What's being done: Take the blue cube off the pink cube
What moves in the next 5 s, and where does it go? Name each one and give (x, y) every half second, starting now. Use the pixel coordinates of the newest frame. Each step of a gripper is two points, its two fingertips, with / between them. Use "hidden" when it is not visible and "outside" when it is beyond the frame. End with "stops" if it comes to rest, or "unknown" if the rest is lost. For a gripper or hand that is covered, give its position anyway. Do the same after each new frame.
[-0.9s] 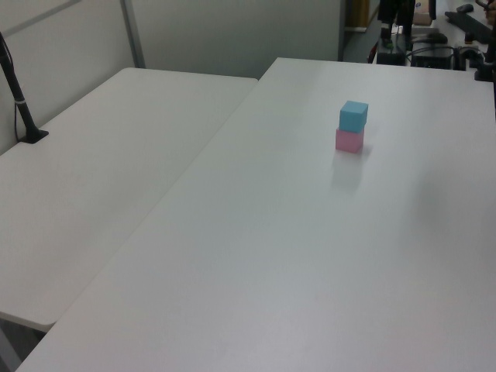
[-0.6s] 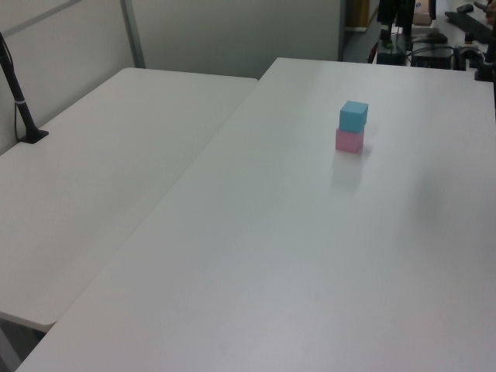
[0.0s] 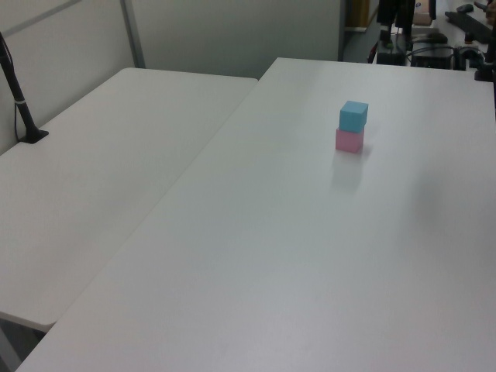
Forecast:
blue cube: (353, 116) (353, 116) (353, 116) (353, 116) (352, 118) (352, 114) (355, 99) (358, 98) (361, 110) stops
gripper: (400, 28)/(386, 41) (399, 29)/(389, 42) (391, 51)/(388, 64) (370, 87)/(361, 100) (362, 107)/(352, 120) (359, 113)/(352, 122) (361, 94)/(354, 103) (366, 91)/(360, 99) (365, 106)/(362, 114) (364, 104)/(359, 117) (367, 70)/(357, 83)

